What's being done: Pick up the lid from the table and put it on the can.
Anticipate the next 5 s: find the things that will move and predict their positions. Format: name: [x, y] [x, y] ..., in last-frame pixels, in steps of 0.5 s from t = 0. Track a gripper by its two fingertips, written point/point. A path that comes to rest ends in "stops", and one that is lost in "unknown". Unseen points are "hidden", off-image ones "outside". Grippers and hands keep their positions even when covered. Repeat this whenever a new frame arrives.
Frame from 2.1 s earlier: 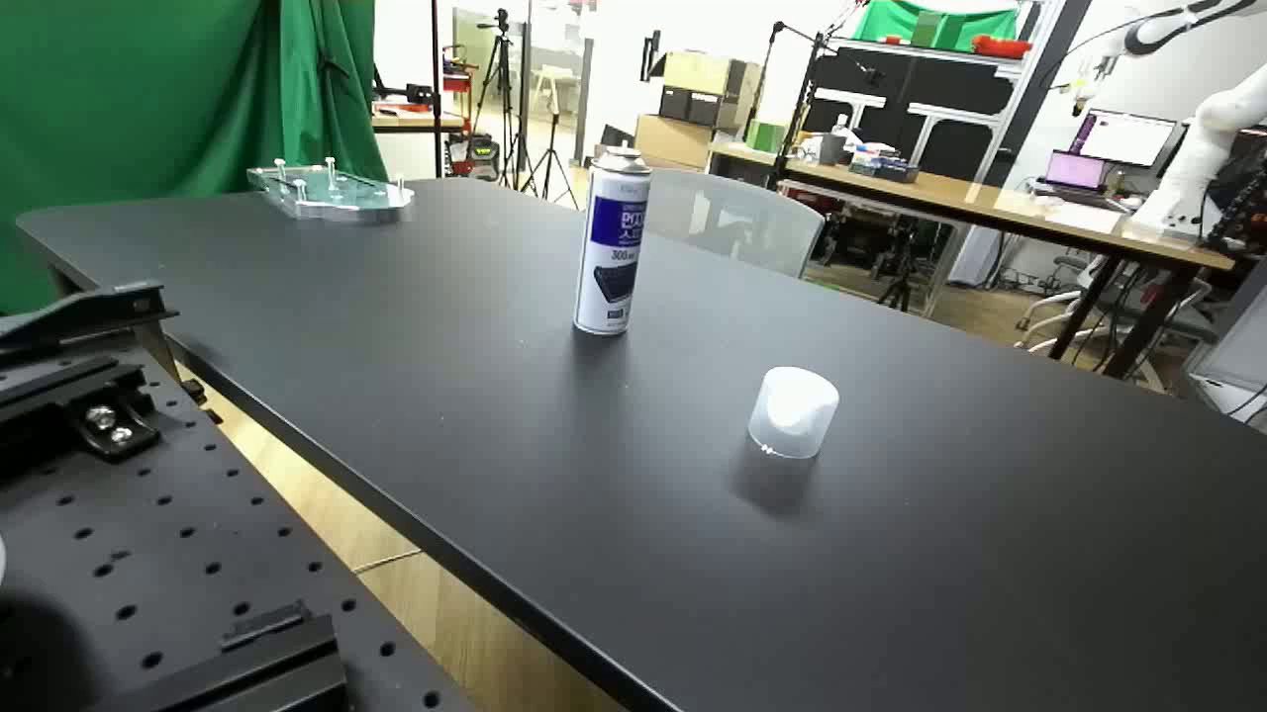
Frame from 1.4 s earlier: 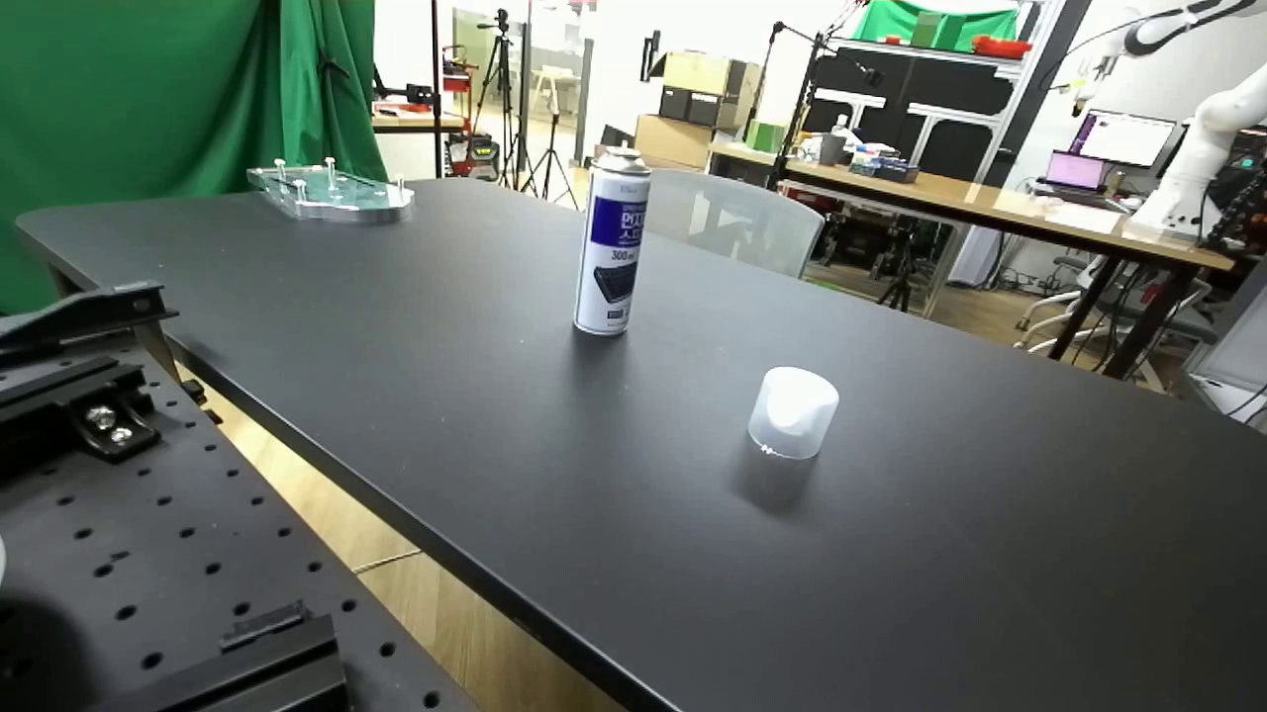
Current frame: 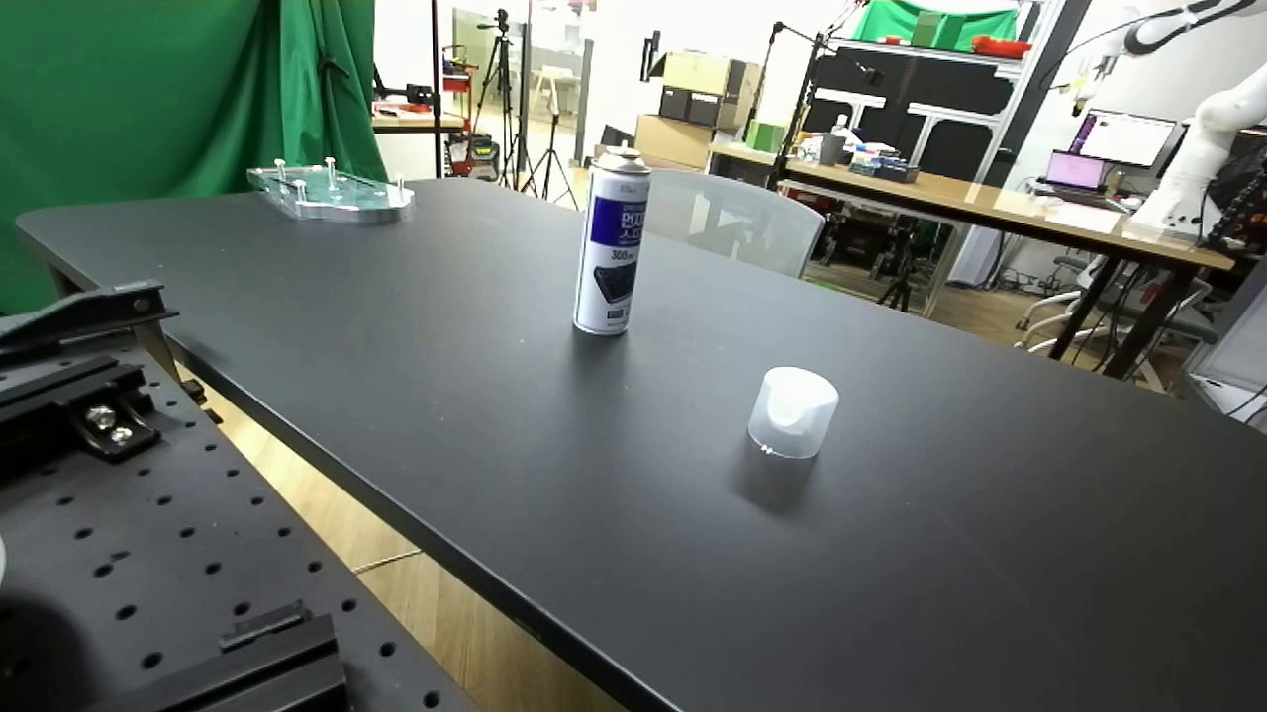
black two-finger robot gripper: outside outside [782, 32]/[978, 55] [791, 45]/[982, 72] [806, 118]/[989, 136] [801, 233]/[980, 247] [783, 303]/[952, 322] [762, 360]/[919, 387] [751, 380]/[891, 407] [742, 390]/[864, 416] [757, 394]/[840, 412]

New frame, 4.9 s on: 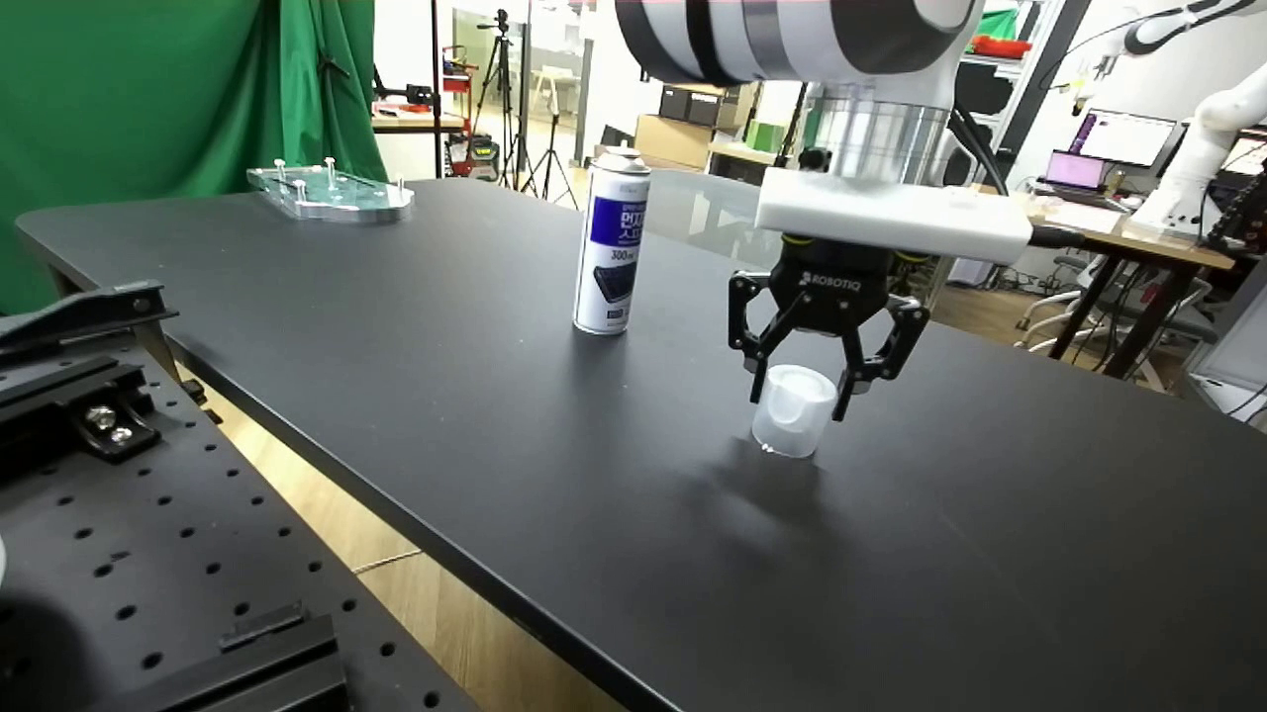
translucent white plastic lid: [794, 411] [808, 346] [780, 172] [736, 122] [723, 123] [695, 103] [669, 71] [641, 81] [631, 102] [628, 121] [626, 134]
black two-finger robot gripper: [754, 401]/[837, 419] [768, 339]/[853, 356] [744, 166]/[822, 174] [700, 120]/[774, 124] [687, 120]/[760, 126] [659, 97]/[731, 105] [633, 67]/[707, 73] [605, 77]/[679, 81] [595, 98]/[669, 102] [593, 116]/[664, 120] [591, 128]/[662, 132]

